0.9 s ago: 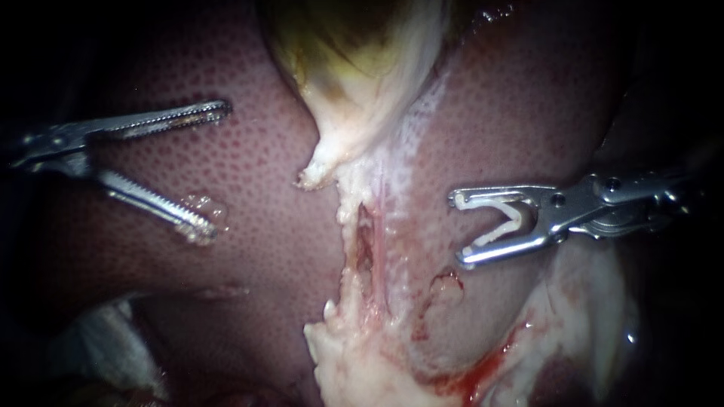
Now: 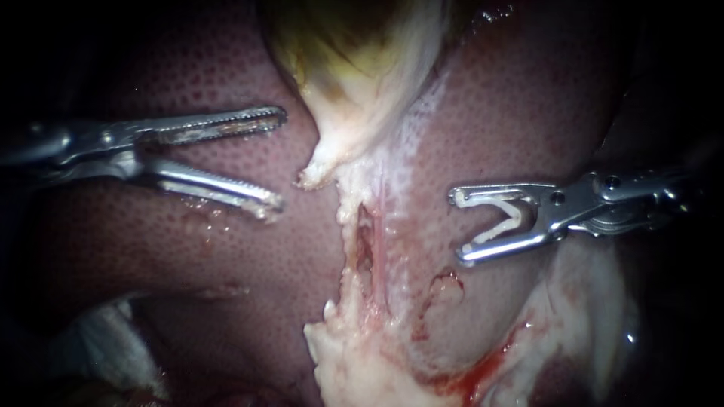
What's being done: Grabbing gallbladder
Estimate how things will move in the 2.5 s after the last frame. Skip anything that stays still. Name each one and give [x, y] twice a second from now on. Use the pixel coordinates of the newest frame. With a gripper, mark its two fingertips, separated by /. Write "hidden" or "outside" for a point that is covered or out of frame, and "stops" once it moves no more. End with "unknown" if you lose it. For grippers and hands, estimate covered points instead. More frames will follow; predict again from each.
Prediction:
yellow-green gallbladder: [353, 70] [353, 70] [353, 69] [353, 68] [339, 61] [338, 60]
left gripper: [283, 115]/[279, 206] [308, 135]/[308, 195] [322, 147]/[323, 175] [311, 146]/[312, 162] [262, 106]/[264, 122] [258, 103]/[259, 119]

